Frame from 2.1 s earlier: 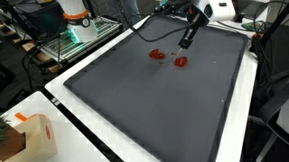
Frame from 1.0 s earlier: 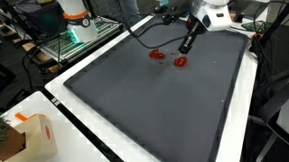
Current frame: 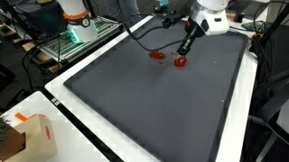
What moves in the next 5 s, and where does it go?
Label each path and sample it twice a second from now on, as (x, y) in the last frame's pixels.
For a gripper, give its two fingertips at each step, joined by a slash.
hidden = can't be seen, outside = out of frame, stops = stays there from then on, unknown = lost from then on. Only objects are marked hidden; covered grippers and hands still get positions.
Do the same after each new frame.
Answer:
wooden toothpick: (178, 56) (180, 55) (182, 54) (186, 49) (191, 42) (196, 34) (198, 29) (199, 26) (203, 25) (206, 29) (204, 36)
gripper: (180, 55)/(181, 53) (181, 55)/(181, 53) (184, 52)/(185, 50) (189, 45)/(190, 44) (194, 37)/(195, 36) (199, 28)/(200, 26) (201, 21)/(202, 19) (202, 19)/(203, 18) (207, 16)/(208, 14) (207, 27)/(208, 24) (204, 36)/(205, 33)

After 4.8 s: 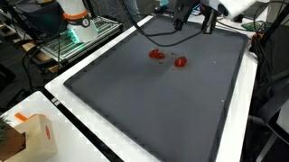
wooden toothpick: (205, 33) (202, 40) (198, 46) (192, 54) (188, 57) (184, 59) (189, 55) (192, 50) (193, 50) (191, 52) (190, 53)
gripper: (206, 33)/(206, 30) (202, 39)/(202, 37) (199, 43)/(200, 41) (194, 50)/(195, 47) (190, 53)/(191, 51) (191, 53)/(192, 51) (196, 50)/(198, 47) (196, 48)/(198, 46) (194, 47)/(196, 45) (192, 49)/(194, 47) (192, 49)/(194, 47)

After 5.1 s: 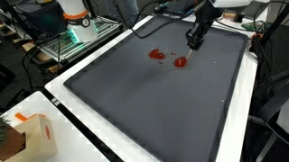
wooden toothpick: (190, 54) (184, 62) (181, 67) (180, 67) (180, 67) (179, 68) (179, 67) (181, 65) (185, 61) (190, 54) (194, 44)
gripper: (192, 49)/(193, 47) (185, 58)/(187, 57) (184, 62)/(186, 61) (184, 62)/(185, 61) (184, 61)/(185, 61) (183, 62)/(184, 62) (183, 62)/(184, 62) (185, 60)/(186, 60) (189, 57)/(190, 55) (194, 50)/(194, 49) (198, 39)/(198, 37)

